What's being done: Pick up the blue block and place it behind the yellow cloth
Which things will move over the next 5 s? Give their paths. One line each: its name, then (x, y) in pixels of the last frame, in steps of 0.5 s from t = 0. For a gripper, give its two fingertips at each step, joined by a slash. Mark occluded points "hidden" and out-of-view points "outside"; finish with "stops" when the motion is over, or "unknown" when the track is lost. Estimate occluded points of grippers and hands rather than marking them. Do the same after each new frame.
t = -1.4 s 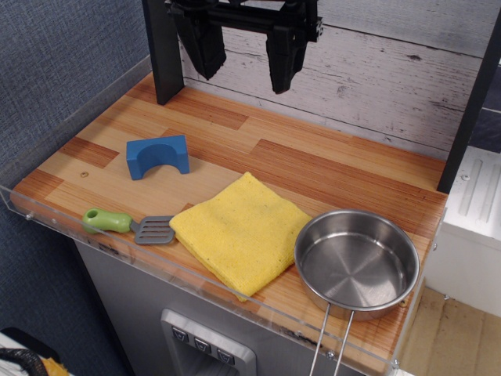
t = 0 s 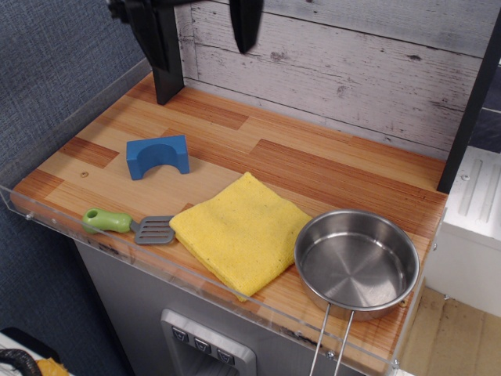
blue arch block: (157, 156) (157, 156) (157, 156) (157, 156) (157, 156) (157, 156) (157, 156) (157, 156) (157, 155) (166, 139) (181, 113)
black robot gripper: (163, 71)/(244, 52) (162, 68)/(229, 46) (161, 64)/(213, 39) (161, 60)/(197, 32) (153, 63)/(186, 38) (154, 97)/(185, 74) (161, 133)/(191, 112) (157, 162)/(187, 140) (160, 169)/(177, 152) (171, 154)/(183, 140) (184, 127)/(197, 113)

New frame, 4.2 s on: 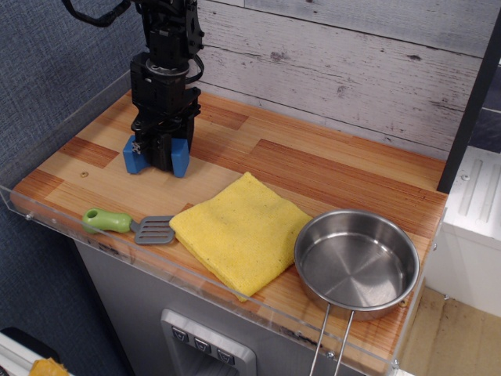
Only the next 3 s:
blue arch block: (157, 155) (172, 129) (187, 102) (231, 84) (303, 105) (307, 155) (310, 180)
black robot gripper: (163, 170)/(174, 156) (176, 143)/(188, 129) (190, 116)/(203, 102) (233, 100)/(248, 86) (301, 122)/(318, 110) (305, 171)/(321, 158) (309, 195)/(325, 183)

